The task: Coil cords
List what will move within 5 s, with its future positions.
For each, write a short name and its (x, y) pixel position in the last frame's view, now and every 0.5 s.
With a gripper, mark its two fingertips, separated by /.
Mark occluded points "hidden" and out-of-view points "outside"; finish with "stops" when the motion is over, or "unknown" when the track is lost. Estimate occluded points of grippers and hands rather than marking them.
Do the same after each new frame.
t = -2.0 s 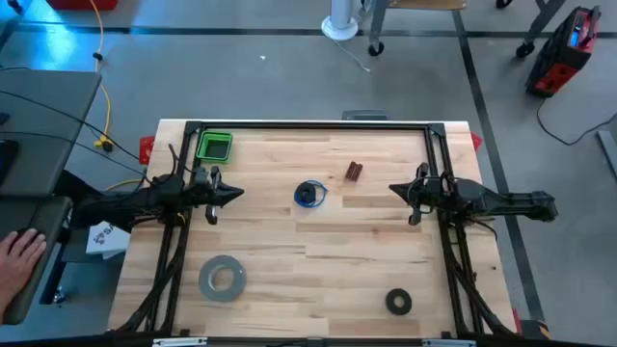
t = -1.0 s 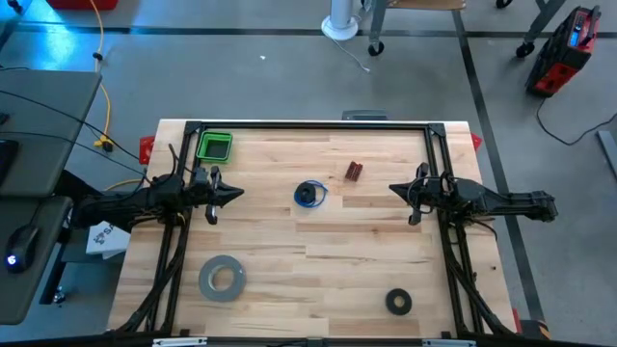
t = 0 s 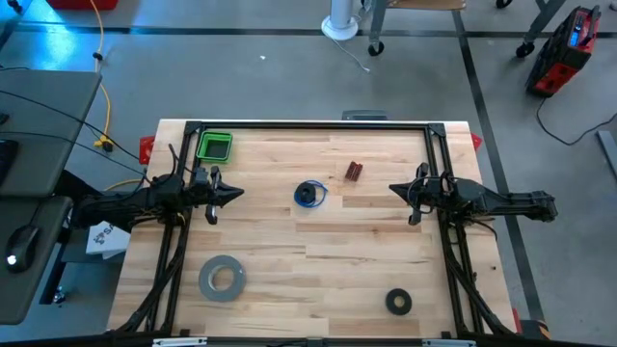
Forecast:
robot's left gripper: (243, 193)/(243, 193) (243, 193)/(243, 193) (243, 193)/(243, 193) (243, 193)/(243, 193) (243, 193)/(243, 193) (243, 193)/(243, 193) (243, 193)/(243, 193) (243, 191)/(243, 191) (243, 185)/(243, 185) (248, 184)/(249, 180) (258, 187)/(262, 182)
robot's right gripper: (388, 187)/(388, 187) (388, 187)/(388, 187) (388, 187)/(388, 187) (388, 187)/(388, 187) (388, 187)/(388, 187) (399, 177)/(399, 177) (382, 188)/(382, 188) (341, 176)/(341, 176) (328, 183)/(328, 183) (315, 190)/(320, 190) (316, 186)/(321, 188)

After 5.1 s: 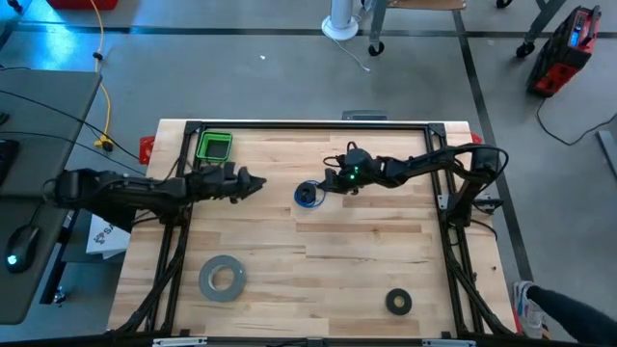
black spool: (306, 194) (306, 194) (306, 194) (306, 194) (305, 194) (305, 194) (304, 192) (304, 181) (303, 171) (305, 160) (326, 216)
blue cord: (310, 194) (310, 194) (310, 194) (310, 194) (310, 194) (310, 194) (309, 193) (308, 192) (307, 190) (307, 187) (314, 217)
robot's left gripper: (261, 187)/(265, 182) (286, 190)/(292, 187) (286, 196)/(292, 192) (284, 195)/(291, 192) (284, 194)/(292, 190) (293, 195)/(301, 192) (295, 196)/(303, 192) (294, 176)/(299, 173) (282, 137)/(280, 136) (288, 149)/(285, 147) (296, 164)/(292, 163)
robot's right gripper: (317, 188)/(323, 190) (313, 187)/(319, 189) (308, 186)/(314, 187) (309, 185)/(315, 186) (311, 185)/(317, 185) (308, 188)/(315, 188) (309, 193)/(310, 193) (311, 184)/(311, 184) (310, 173)/(310, 173) (317, 162)/(317, 162) (331, 221)/(331, 221)

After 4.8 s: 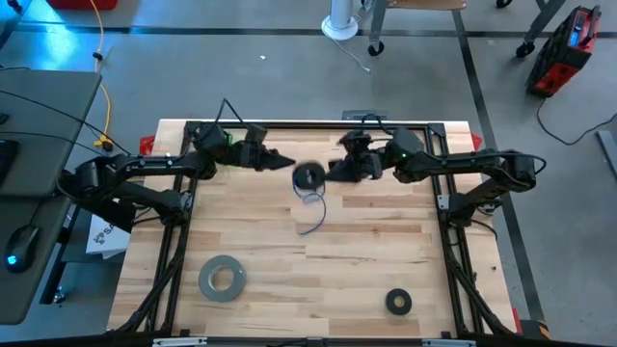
black spool: (308, 176) (353, 275) (337, 209) (321, 143) (317, 137) (319, 129) (316, 124) (311, 123) (307, 123) (305, 119) (302, 116)
blue cord: (309, 201) (322, 241) (317, 227) (311, 214) (309, 206) (309, 201) (313, 196) (313, 195) stops
robot's left gripper: (294, 162)/(289, 161) (296, 169)/(293, 169) (295, 169)/(293, 169) (284, 136)/(276, 132) (284, 127)/(277, 132) (280, 111)/(274, 119) (287, 122)/(282, 136) (291, 118)/(290, 134) (295, 125)/(293, 142) (297, 121)/(297, 132) (297, 126)/(297, 126)
robot's right gripper: (321, 181)/(321, 181) (359, 268)/(359, 268) (368, 245)/(368, 245) (326, 147)/(326, 147) (325, 142)/(325, 142) (328, 143)/(328, 143) (327, 135)/(327, 135) (321, 134)/(321, 134) stops

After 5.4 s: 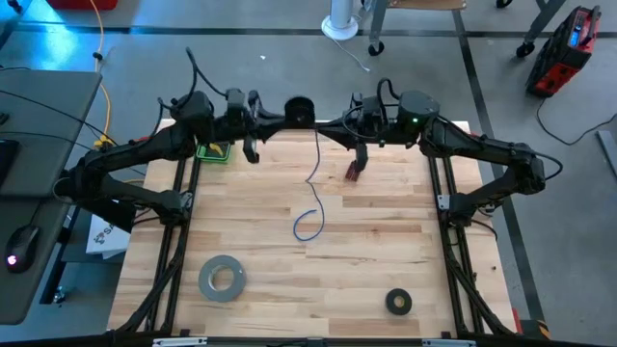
black spool: (300, 113) (286, 120) (274, 99) (273, 98) (273, 96) (274, 93) (274, 92) (274, 92) (273, 88) stops
blue cord: (310, 190) (308, 189) (302, 171) (303, 169) (303, 167) (304, 166) (304, 166) (304, 164) stops
robot's left gripper: (290, 119)/(290, 119) (274, 122)/(274, 122) (260, 102)/(260, 102) (261, 101)/(261, 101) (260, 97)/(260, 97) (262, 96)/(262, 96) (262, 95)/(262, 95) (262, 94)/(262, 94) (262, 93)/(262, 93) stops
robot's right gripper: (317, 131)/(317, 129) (317, 138)/(317, 127) (308, 148)/(305, 137) (309, 145)/(307, 136) (307, 139)/(306, 130) (301, 141)/(301, 133) (303, 138)/(302, 137) (303, 143)/(303, 134) stops

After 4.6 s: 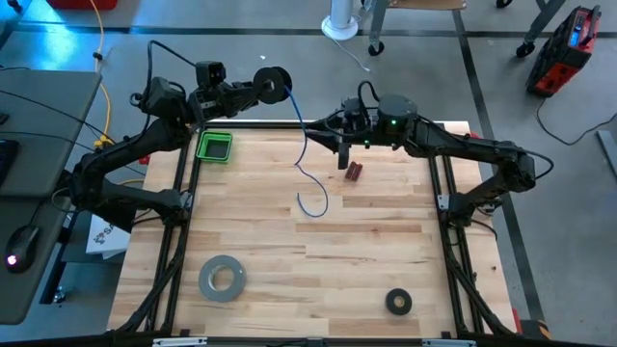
black spool: (273, 86) (273, 86) (273, 81) (283, 92) (298, 112) (302, 128) (291, 127) (281, 123) (276, 101) (271, 89) (265, 89)
blue cord: (307, 160) (307, 160) (306, 155) (298, 159) (291, 164) (292, 161) (294, 151) (297, 144) (302, 141) stops
robot's left gripper: (261, 89)/(261, 89) (261, 89)/(261, 89) (261, 89)/(261, 89) (281, 99)/(281, 99) (285, 112)/(285, 112) (290, 127)/(290, 127) (278, 126)/(278, 126) (270, 123)/(270, 123) (265, 103)/(265, 103) (260, 93)/(260, 93) (257, 96)/(257, 96)
robot's right gripper: (305, 134)/(306, 127) (303, 140)/(304, 133) (303, 139)/(303, 138) (288, 140)/(288, 140) (288, 133)/(288, 133) (290, 120)/(290, 120) (296, 108)/(296, 108) (303, 100)/(303, 100) (304, 103)/(304, 103) (303, 107)/(303, 107) (299, 125)/(300, 117)

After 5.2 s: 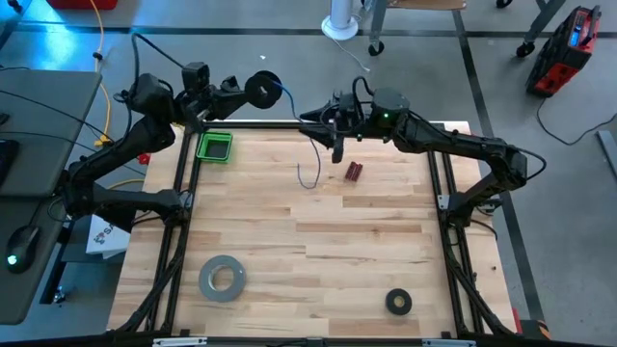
black spool: (263, 90) (266, 90) (268, 89) (268, 89) (268, 89) (277, 91) (288, 93) (298, 104) (302, 109) (304, 111) (307, 113)
blue cord: (303, 136) (303, 134) (304, 134) (304, 139) (305, 137) (302, 142) (297, 151) (298, 155) (299, 158) (299, 161) (300, 165)
robot's left gripper: (252, 94)/(252, 94) (254, 93)/(254, 93) (257, 94)/(257, 94) (257, 93)/(257, 93) (257, 93)/(257, 93) (257, 93)/(257, 93) (274, 96)/(274, 96) (288, 108)/(288, 108) (289, 106)/(289, 106) (291, 104)/(291, 104) (294, 113)/(294, 113)
robot's right gripper: (299, 128)/(300, 116) (298, 127)/(300, 114) (299, 123)/(301, 112) (299, 125)/(301, 116) (297, 127)/(299, 118) (298, 123)/(299, 121) (288, 136)/(288, 135) (284, 135)/(284, 135) (283, 142)/(283, 142) (282, 155)/(282, 155) (283, 145)/(283, 145)

